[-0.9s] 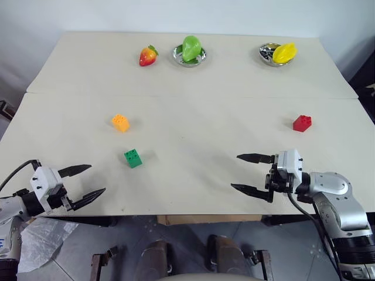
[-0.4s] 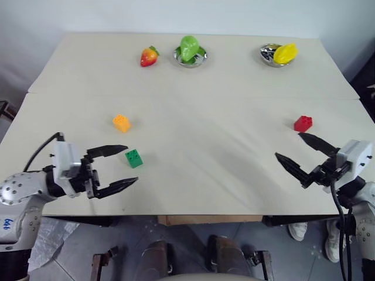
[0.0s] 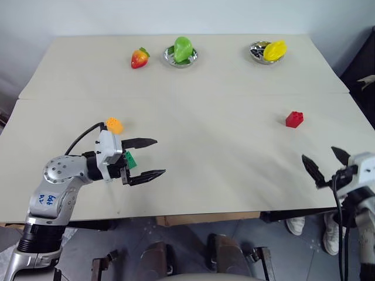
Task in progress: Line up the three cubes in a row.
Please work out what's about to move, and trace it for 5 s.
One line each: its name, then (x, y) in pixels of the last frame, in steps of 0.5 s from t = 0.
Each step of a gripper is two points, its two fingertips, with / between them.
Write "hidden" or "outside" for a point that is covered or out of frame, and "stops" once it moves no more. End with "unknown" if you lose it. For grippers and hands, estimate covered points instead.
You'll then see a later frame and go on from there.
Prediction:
red cube: (295, 119) (302, 122) (300, 121) (257, 130) (236, 144) (235, 150) (236, 150) (237, 150) (241, 151) stops
green cube: (128, 160) (133, 159) (131, 160) (129, 160) (129, 160) (129, 160) (130, 160) (131, 159) (163, 142) (201, 141) (211, 148)
orange cube: (114, 126) (121, 123) (118, 124) (116, 125) (116, 125) (116, 125) (117, 124) (118, 124) (123, 122) stops
left gripper: (158, 142)/(166, 170) (163, 137)/(173, 164) (163, 134)/(174, 162) (157, 133)/(167, 161) (146, 135)/(157, 162) (95, 152)/(110, 175) (68, 169)/(85, 184) (109, 155)/(122, 171) (159, 135)/(167, 149) (199, 135)/(203, 147) (188, 141)/(195, 155)
right gripper: (331, 147)/(302, 155) (316, 119)/(292, 117) (308, 121)/(292, 122) (262, 127)/(254, 135) (239, 137)/(237, 152) (239, 132)/(239, 158) (235, 144)/(240, 176) (246, 153)/(248, 185) (262, 159)/(259, 188) (272, 160)/(264, 187) (265, 154)/(255, 180)

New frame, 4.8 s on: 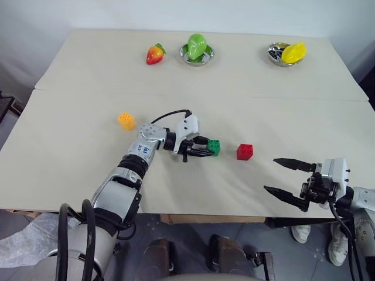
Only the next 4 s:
red cube: (245, 152) (240, 151) (238, 150) (238, 150) (239, 151) (240, 151) (240, 151) (238, 150) (236, 150)
green cube: (213, 148) (208, 149) (205, 151) (206, 151) (207, 151) (208, 151) (208, 151) (206, 150) (204, 150)
orange cube: (127, 121) (121, 123) (119, 124) (119, 124) (120, 125) (136, 133) (169, 149) (173, 151) (171, 152)
left gripper: (212, 142)/(215, 153) (152, 140)/(164, 157) (116, 137)/(133, 155) (116, 130)/(131, 143) (117, 123)/(130, 130) (134, 128)/(144, 136) (171, 142)/(175, 154) (161, 138)/(164, 157) (145, 131)/(147, 156)
right gripper: (273, 160)/(263, 186) (253, 146)/(243, 172) (240, 138)/(230, 165) (238, 140)/(228, 168) (236, 143)/(226, 171) (245, 149)/(237, 177) (261, 160)/(253, 188) (269, 164)/(263, 192) (274, 162)/(269, 189)

